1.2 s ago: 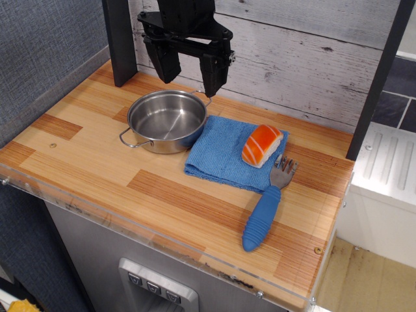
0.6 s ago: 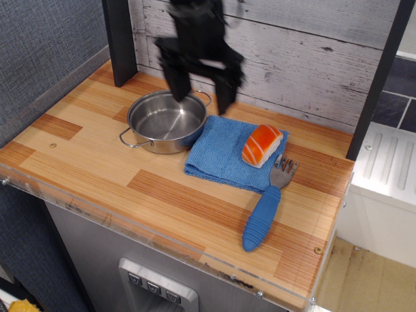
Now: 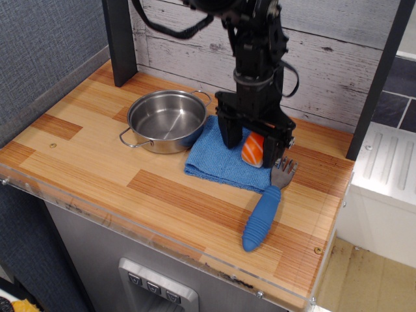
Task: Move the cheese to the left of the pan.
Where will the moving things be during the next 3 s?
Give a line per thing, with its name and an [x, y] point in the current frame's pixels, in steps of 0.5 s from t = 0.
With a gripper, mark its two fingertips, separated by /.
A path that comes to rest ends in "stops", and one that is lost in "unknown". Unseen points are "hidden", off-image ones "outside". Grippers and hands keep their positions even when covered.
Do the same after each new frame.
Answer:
orange and white toy sushi: [262, 146] [252, 130] [201, 95] [106, 93] [63, 116] [78, 122] [86, 122]
black robot gripper: [231, 146]/[269, 166] [229, 137]/[260, 152] [183, 106]/[212, 116] [88, 105]/[115, 114] [43, 124]/[70, 133] [58, 111]/[91, 123] [73, 68]/[107, 84]

